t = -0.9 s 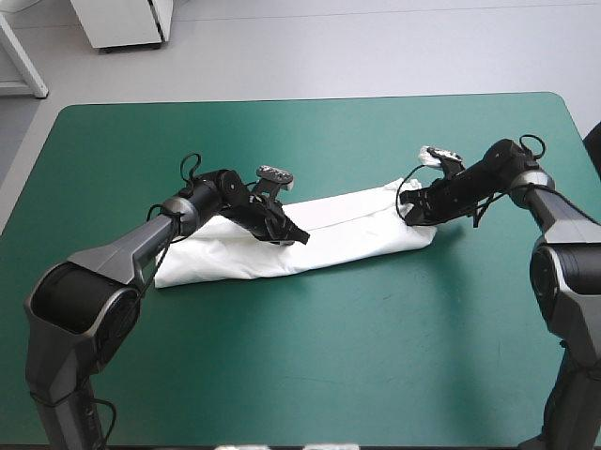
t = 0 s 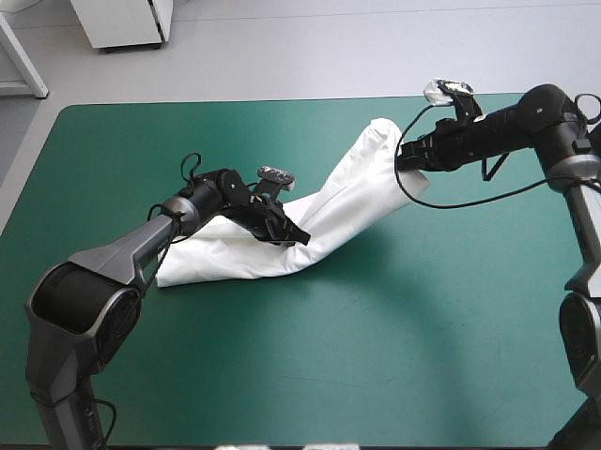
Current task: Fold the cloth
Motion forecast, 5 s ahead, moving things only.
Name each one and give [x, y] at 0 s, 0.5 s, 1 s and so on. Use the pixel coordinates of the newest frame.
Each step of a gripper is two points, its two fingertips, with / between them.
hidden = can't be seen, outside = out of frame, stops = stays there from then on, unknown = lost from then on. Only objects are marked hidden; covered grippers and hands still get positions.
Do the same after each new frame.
white cloth: [297, 221] [278, 229] [258, 237] [240, 244] [240, 244] [240, 244] [240, 244] [240, 244] [241, 244] [257, 242] [351, 231]
left gripper: [306, 244]/[310, 236] [259, 223]/[262, 215] [212, 203]/[214, 193] [168, 184]/[170, 174] [164, 189]/[167, 177] [153, 195]/[156, 182] [144, 198]/[147, 184] [146, 198]/[149, 184] stops
right gripper: [397, 169]/[395, 162] [333, 191]/[331, 185] [268, 214]/[266, 207] [207, 236]/[204, 229] [203, 246]/[198, 237] [262, 220]/[256, 210] [315, 224]/[310, 207] [301, 244]/[298, 233] [303, 245]/[300, 237] [319, 243]/[316, 237] [415, 233]/[412, 227]

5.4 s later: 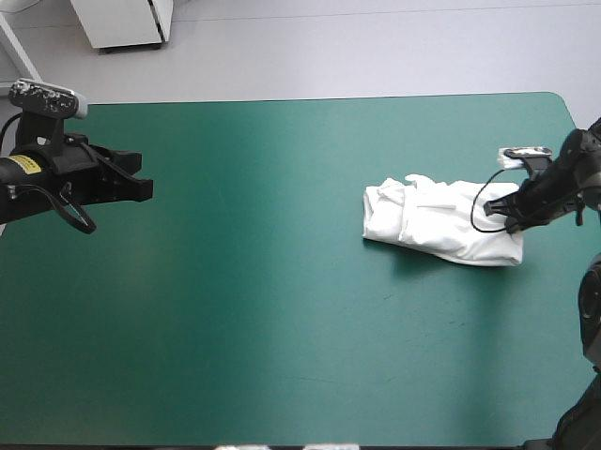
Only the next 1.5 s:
white cloth: [445, 221] [462, 227] [479, 234] [491, 238]
right gripper: [510, 232]/[507, 225] [526, 240]/[523, 233] [542, 248]/[540, 242] [554, 254]/[551, 247]

